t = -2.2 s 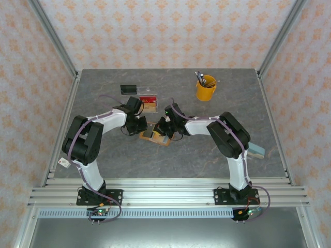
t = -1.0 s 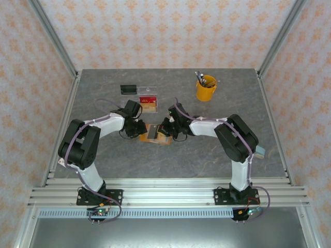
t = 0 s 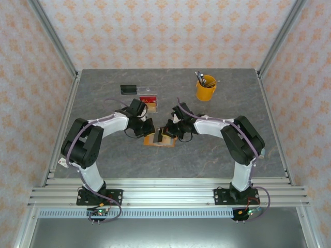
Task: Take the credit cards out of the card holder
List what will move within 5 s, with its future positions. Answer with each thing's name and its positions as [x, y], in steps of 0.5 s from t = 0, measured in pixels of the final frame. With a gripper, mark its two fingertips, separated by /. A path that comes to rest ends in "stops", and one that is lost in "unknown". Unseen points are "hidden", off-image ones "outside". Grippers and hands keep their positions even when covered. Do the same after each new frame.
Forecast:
black credit card: [159, 135] [164, 133] [163, 127] [159, 119] [156, 114] [142, 103] [132, 91] [129, 90] stops
robot's left gripper: [154, 133]/[154, 133] [152, 135]/[152, 134] [147, 126]/[156, 120] [156, 122]/[162, 115] [158, 115]/[158, 115] [140, 102]/[141, 102] [132, 86]/[133, 87] [127, 83]/[128, 83] [130, 83]/[130, 83] [129, 80]/[129, 81] [128, 84]/[128, 85]
robot's right gripper: [163, 134]/[163, 134] [168, 133]/[168, 133] [169, 128]/[169, 128] [164, 118]/[164, 118] [165, 116]/[165, 116] [173, 112]/[181, 116] [172, 108]/[186, 113] [171, 108]/[186, 113] [171, 109]/[185, 115] stops

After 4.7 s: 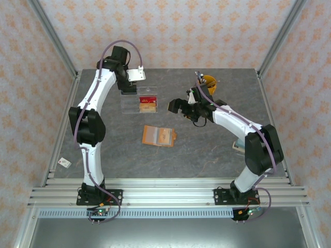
robot's left gripper: [129, 82]/[129, 82] [129, 86]/[129, 87] [130, 91]/[130, 91] [132, 95]/[132, 95] [132, 93]/[132, 94] [131, 92]/[131, 93] [132, 91]/[132, 91] [131, 89]/[131, 91] [132, 86]/[132, 90] [127, 76]/[131, 81] [113, 98]/[123, 97]
robot's right gripper: [170, 109]/[184, 115] [170, 109]/[183, 115] [170, 109]/[183, 115] [170, 110]/[183, 116] [170, 110]/[183, 116] [170, 110]/[183, 116] [169, 110]/[183, 116] [169, 110]/[183, 117] [169, 110]/[183, 117] [166, 121]/[180, 124] [160, 136]/[168, 136]

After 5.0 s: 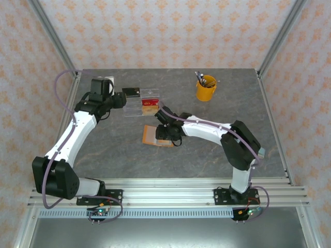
gold credit card: [164, 136] [164, 136] [164, 135] [162, 134] [161, 133] [161, 133] [160, 133] [158, 134] [156, 134] stops
robot's left gripper: [113, 98]/[123, 97] [130, 115]/[138, 111] [151, 131]/[154, 129] [156, 136]/[158, 134] [157, 135]/[160, 134] [158, 135]/[160, 134] [158, 134]/[158, 134] [154, 135]/[154, 135] [150, 134]/[151, 134] stops
robot's right gripper: [160, 136]/[168, 136] [166, 135]/[172, 136] [166, 135]/[171, 136] [166, 134]/[170, 135] [166, 134]/[169, 135] [166, 134]/[169, 135] [166, 134]/[169, 135] [163, 135]/[166, 136] [162, 135]/[166, 136] [162, 133]/[165, 133] [160, 135]/[163, 136]

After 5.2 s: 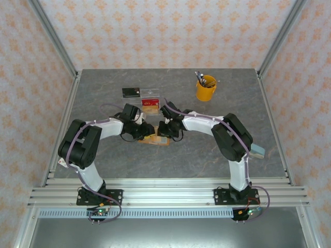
gold credit card: [153, 134] [149, 132] [140, 122] [143, 104] [149, 103] stops
robot's left gripper: [152, 136]/[155, 134] [151, 134]/[152, 134] [137, 120]/[137, 120] [144, 98]/[144, 98] [147, 108]/[148, 108] [148, 107]/[148, 108] [150, 104]/[150, 105] stops
robot's right gripper: [160, 135]/[162, 136] [159, 135]/[162, 136] [154, 128]/[162, 130] [171, 117]/[185, 123] [175, 116]/[190, 123] stops

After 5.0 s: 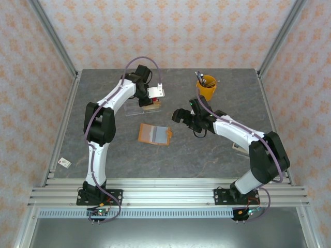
robot's left gripper: [151, 103]/[151, 103] [149, 101]/[149, 102] [148, 99]/[149, 102] [138, 85]/[141, 88] [108, 98]/[124, 97] [107, 115]/[125, 109] [124, 130]/[135, 124] [145, 134]/[147, 133] [146, 138]/[146, 138] stops
robot's right gripper: [175, 118]/[189, 125] [175, 118]/[189, 125] [175, 118]/[189, 125] [164, 124]/[177, 127] [149, 137]/[159, 138] [157, 134]/[167, 135] [158, 130]/[167, 132] [163, 130]/[169, 132] [163, 130]/[169, 131] [161, 131]/[168, 132] [151, 132]/[157, 134]

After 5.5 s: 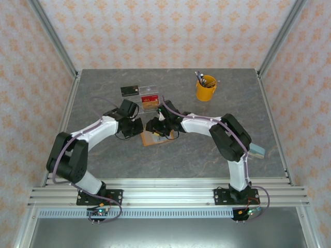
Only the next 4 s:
robot's left gripper: [140, 132]/[140, 132] [132, 128]/[132, 128] [144, 134]/[144, 134] [145, 137]/[145, 137] [144, 138]/[144, 138] [144, 138]/[144, 137] [134, 131]/[135, 131] [142, 136]/[143, 136] [142, 139]/[142, 138]
robot's right gripper: [147, 130]/[152, 133] [147, 130]/[153, 132] [163, 133]/[169, 134] [164, 134]/[170, 135] [160, 135]/[165, 136] [149, 130]/[154, 132] [149, 132]/[154, 135] [154, 132]/[158, 133] [151, 134]/[155, 135]

